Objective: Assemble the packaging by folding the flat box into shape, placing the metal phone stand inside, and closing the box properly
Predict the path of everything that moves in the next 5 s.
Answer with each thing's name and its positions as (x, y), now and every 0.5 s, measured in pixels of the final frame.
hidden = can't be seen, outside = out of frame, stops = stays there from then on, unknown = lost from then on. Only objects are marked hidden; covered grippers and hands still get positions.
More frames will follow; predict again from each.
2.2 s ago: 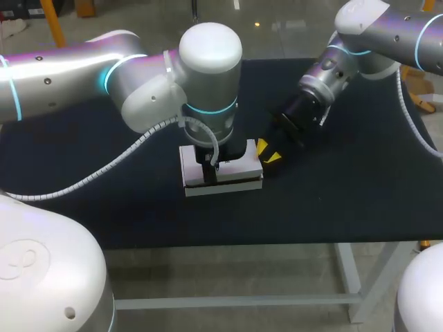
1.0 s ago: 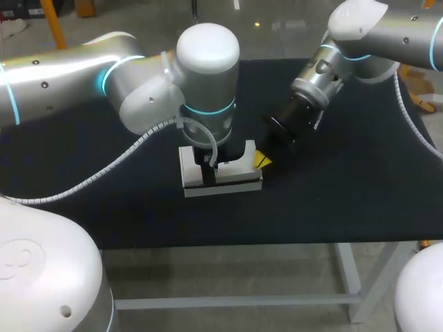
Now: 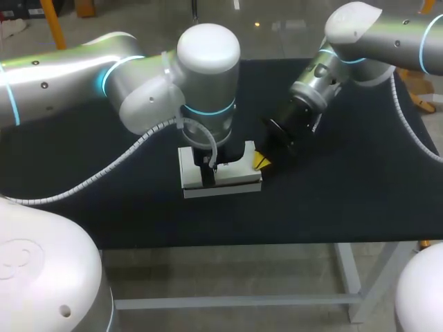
robot's left gripper: (206, 175) (205, 173) (191, 169) (190, 174) (191, 178) (192, 176) (191, 179) (193, 175) (199, 171) (202, 173) (211, 178)
robot's right gripper: (259, 166) (259, 166) (257, 167) (257, 168) (258, 174) (258, 174) (258, 174) (261, 168) (279, 145) (300, 140) (317, 137)

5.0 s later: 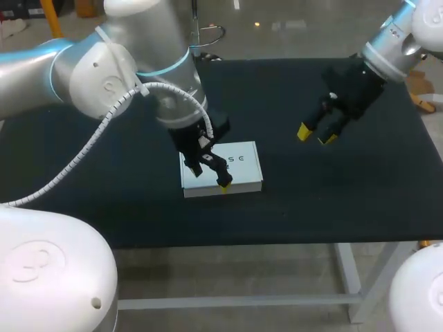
white cardboard box: (221, 170) (221, 170) (221, 170) (221, 170) (221, 170) (219, 163) (216, 148) (212, 134) (208, 119) (205, 104) (202, 91)
robot's left gripper: (211, 178) (223, 195) (226, 208) (225, 205) (221, 196) (220, 185) (220, 172) (214, 154) (208, 134) (201, 117) (201, 103)
robot's right gripper: (317, 137) (337, 130) (340, 131) (341, 134) (337, 131) stops

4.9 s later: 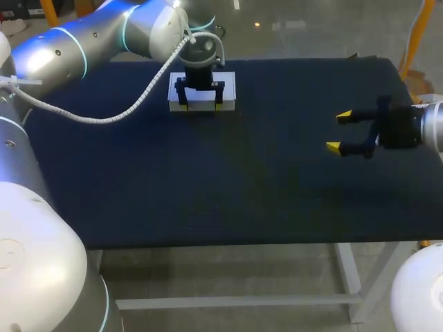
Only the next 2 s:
robot's left gripper: (201, 105) (204, 99) (196, 100) (182, 114) (171, 124)

